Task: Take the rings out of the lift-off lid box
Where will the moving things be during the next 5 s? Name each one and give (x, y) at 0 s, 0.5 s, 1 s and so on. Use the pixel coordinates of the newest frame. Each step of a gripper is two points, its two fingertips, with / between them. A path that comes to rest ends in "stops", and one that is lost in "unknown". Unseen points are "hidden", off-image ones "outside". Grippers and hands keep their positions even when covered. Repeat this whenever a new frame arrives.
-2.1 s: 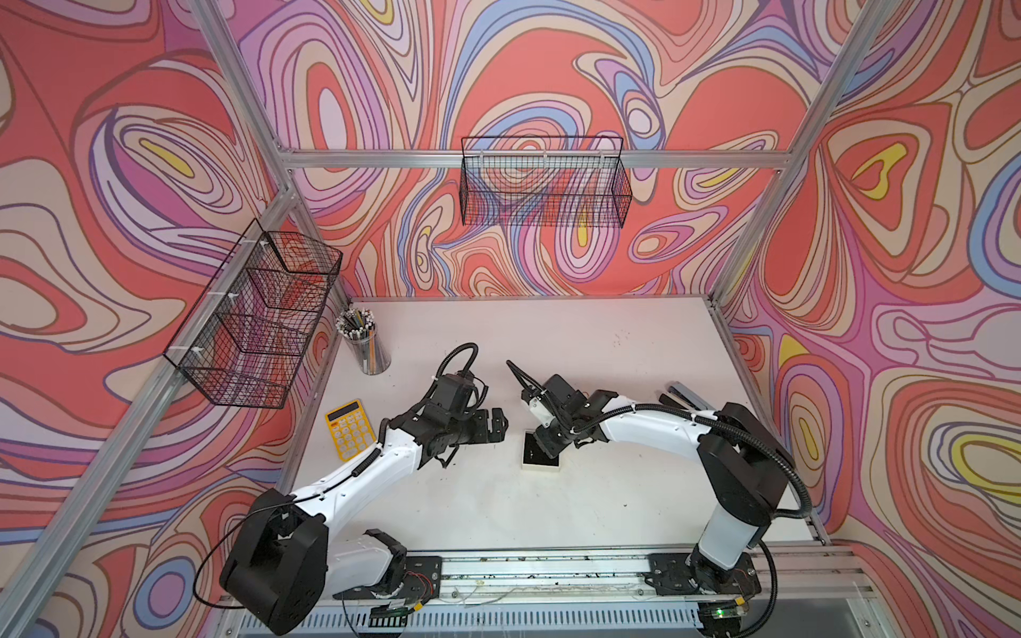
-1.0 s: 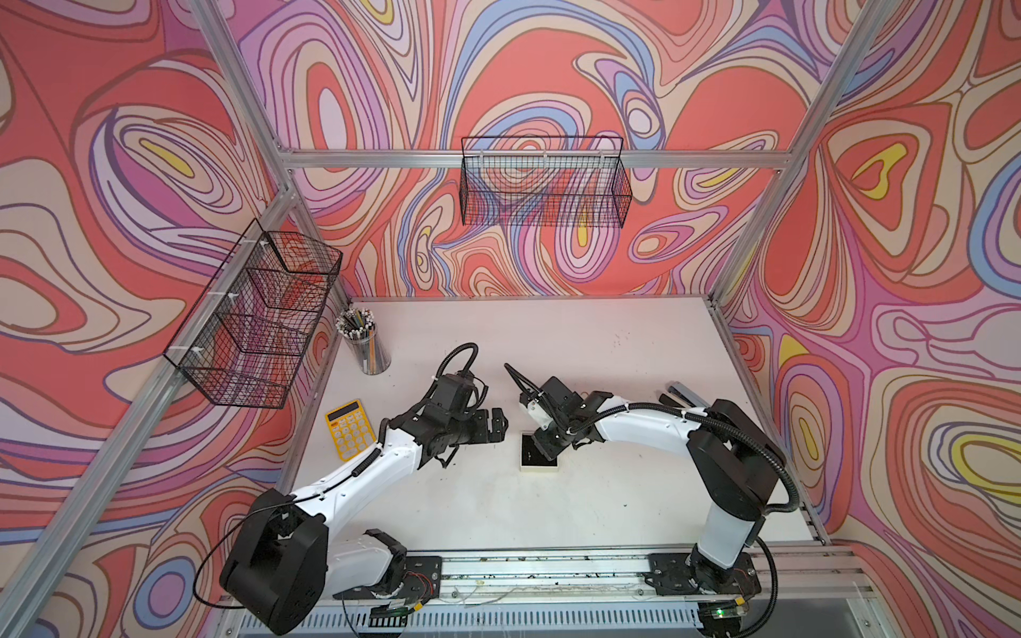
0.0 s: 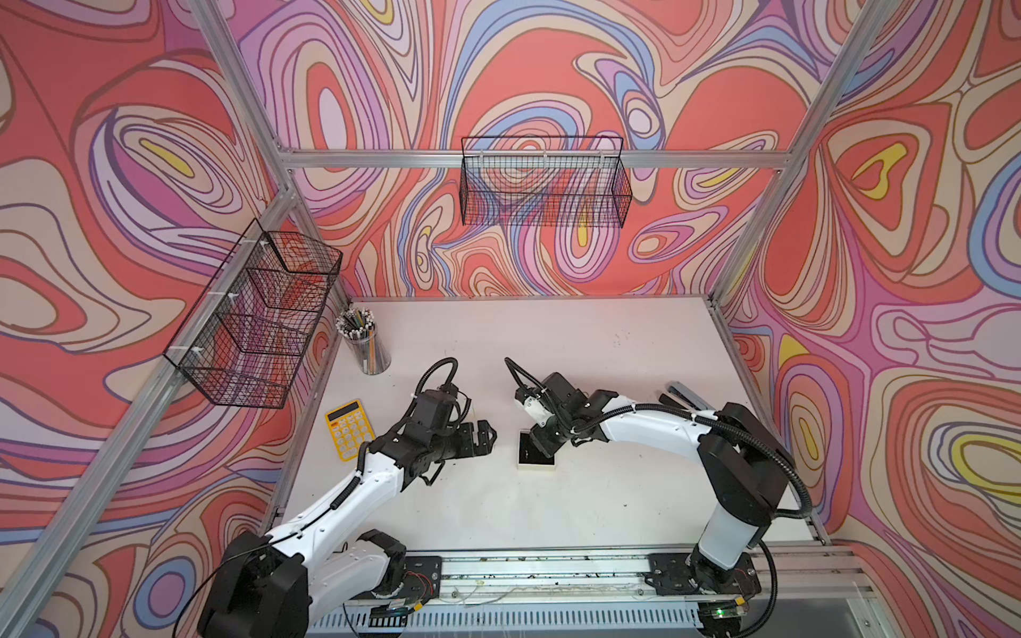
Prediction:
robot's left gripper: (460, 440)/(495, 435) (460, 443)/(495, 438) (460, 445)/(495, 439) (459, 445)/(495, 439) (458, 446)/(494, 440) (458, 446)/(493, 441) (457, 446)/(493, 440) (456, 447)/(492, 441) (463, 444)/(497, 436) (475, 443)/(503, 434) (483, 447)/(510, 440)

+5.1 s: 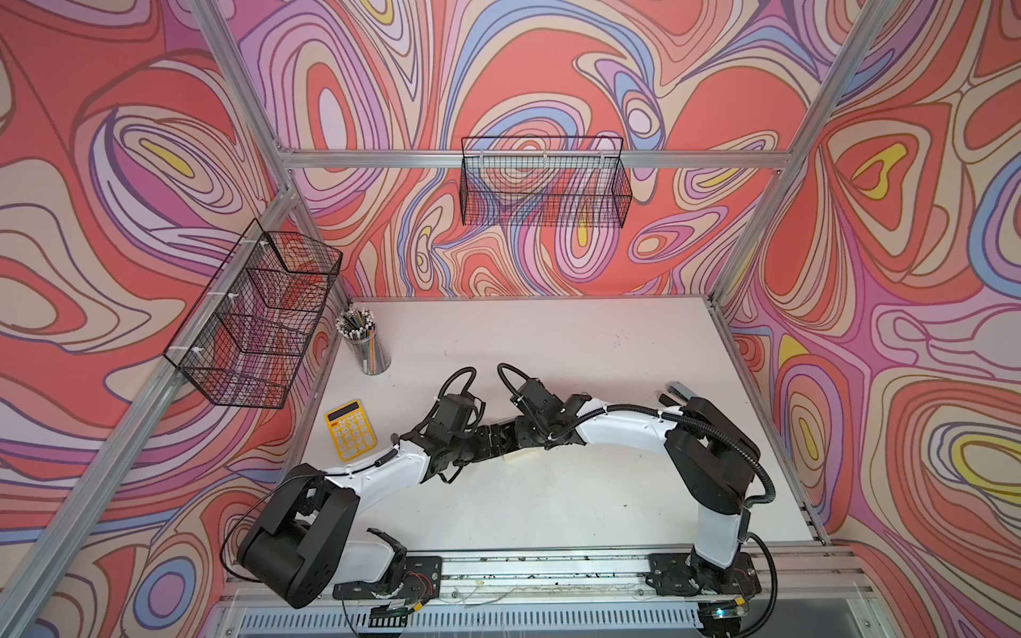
robot's left gripper: (485, 449)/(510, 442) (491, 444)/(513, 437) (499, 439)/(516, 434) (505, 433)/(520, 429) (507, 432)/(521, 428) (506, 436)/(520, 433) (505, 436)/(520, 434) (507, 432)/(521, 430) (512, 428)/(524, 426) stops
robot's right gripper: (525, 435)/(525, 435) (523, 434)/(524, 434) (525, 433)/(525, 433) (529, 430)/(530, 430) (530, 431)/(530, 431) (530, 431)/(530, 431) (528, 430)/(529, 430) (530, 428)/(531, 428) (536, 424)/(537, 424) stops

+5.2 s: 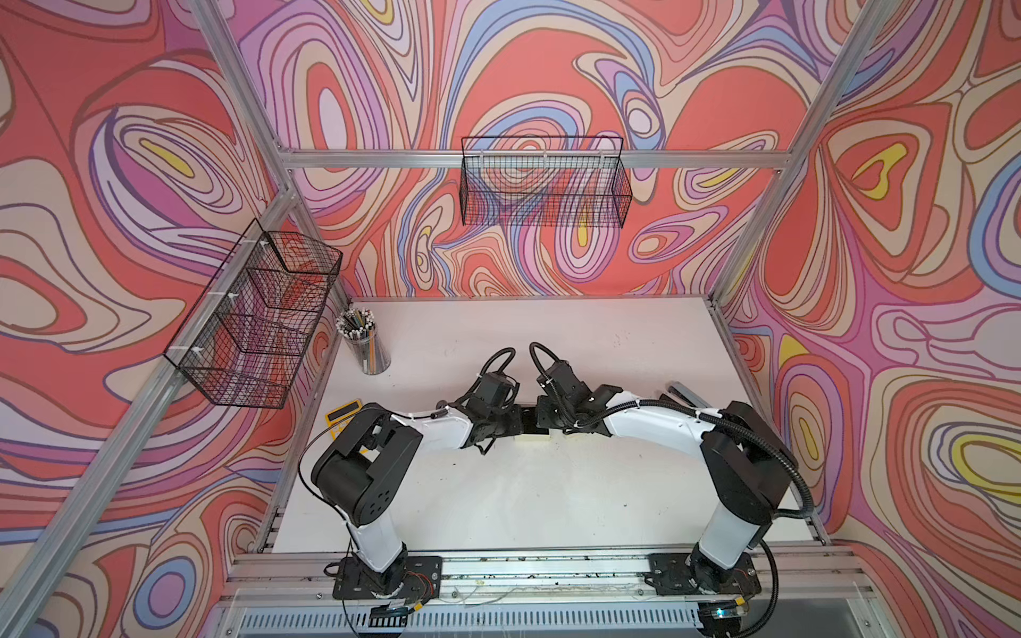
small cream box base with black lining: (531, 423) (526, 431) (517, 447) stops
robot's left gripper: (514, 426)/(526, 424) (512, 429)/(524, 428) (489, 453)/(507, 450) (483, 449)/(511, 447) (483, 443)/(514, 441) (482, 443)/(514, 441) (479, 442)/(514, 440) (463, 436)/(499, 428) (456, 451)/(490, 440) (453, 454)/(487, 441) (449, 460)/(484, 448)
robot's right gripper: (543, 414)/(543, 414) (550, 406)/(550, 406) (603, 386)/(604, 386) (622, 391)/(622, 391) (621, 398)/(622, 398) (618, 403)/(619, 403) (613, 405)/(630, 413) (573, 396)/(594, 401) (528, 422)/(544, 422) (511, 425)/(518, 425) (504, 442)/(513, 442)

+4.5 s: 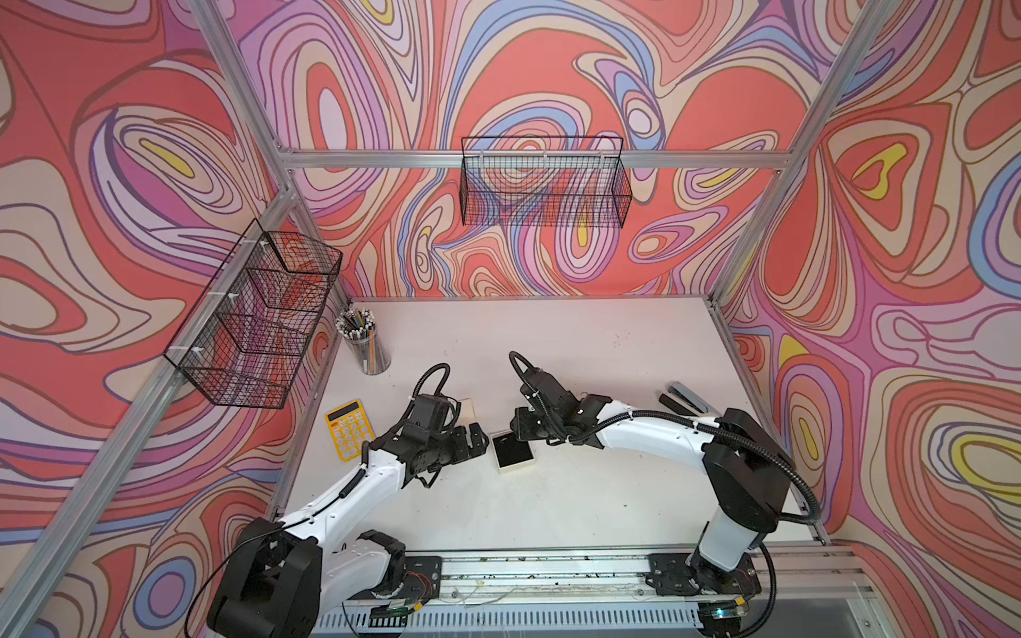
robot's right gripper: (511, 425)/(518, 425) (505, 442)/(513, 442) (503, 443)/(513, 444) (496, 438)/(507, 439) (501, 434)/(506, 434) (500, 432)/(506, 431) (500, 435)/(507, 435) (502, 438)/(507, 438) (498, 436)/(501, 435) stops

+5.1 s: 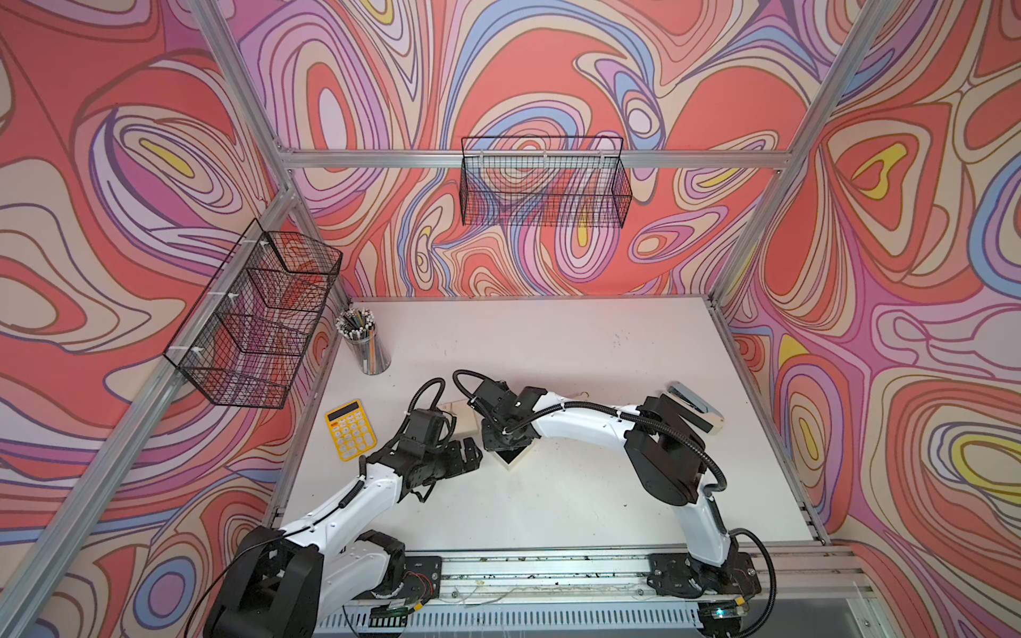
robot's left gripper: (447, 467)/(481, 455) (451, 463)/(484, 452) (458, 457)/(489, 445) (467, 451)/(495, 440) (474, 446)/(498, 436) (486, 442)/(501, 437) (492, 440)/(504, 436) (495, 436)/(507, 432) (494, 436)/(506, 433) (479, 446)/(499, 440) (466, 432)/(500, 425)
robot's right gripper: (497, 441)/(498, 441) (502, 439)/(502, 439) (507, 437)/(507, 437) (505, 439)/(505, 439) (505, 438)/(505, 438) (504, 437)/(504, 437) (505, 434)/(505, 434) (505, 430)/(505, 430) (514, 426)/(514, 426) (563, 395)/(563, 395) (618, 386)/(618, 386)

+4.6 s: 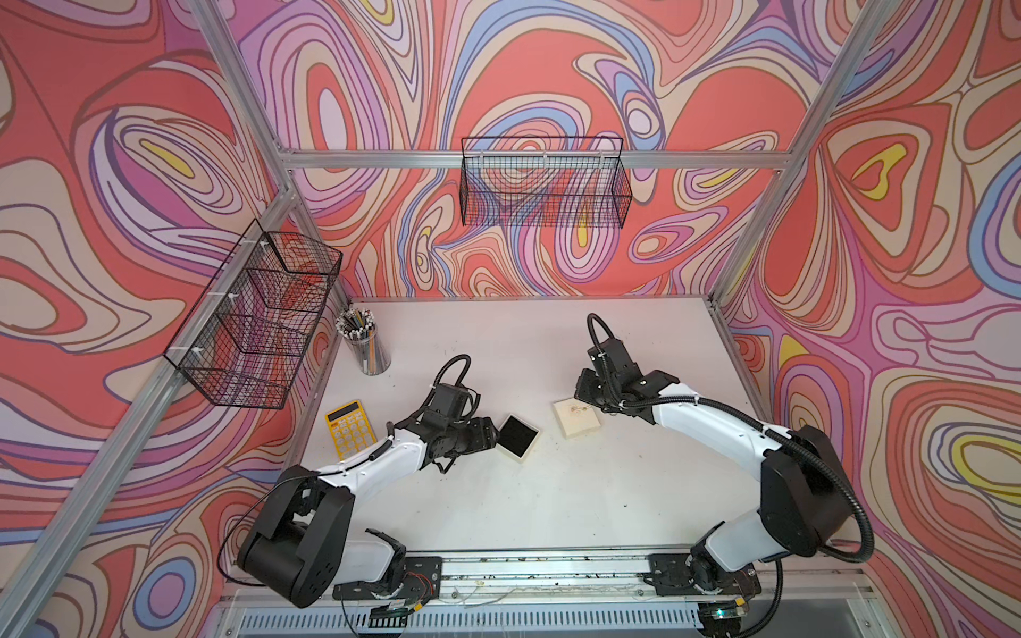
robot's left gripper: (474, 442)/(499, 436) (463, 428)/(498, 421) (452, 423)/(490, 416) (437, 423)/(477, 414) (433, 426)/(472, 416) (425, 429)/(464, 418) (436, 422)/(473, 412) (442, 420)/(477, 412) stops
robot's right gripper: (581, 388)/(581, 388) (620, 391)/(620, 391) (622, 405)/(622, 406) (614, 393)/(637, 402) (613, 406)/(637, 417) (604, 416)/(623, 425) (587, 435)/(605, 442) (568, 438)/(583, 443) (556, 431)/(569, 436) stops

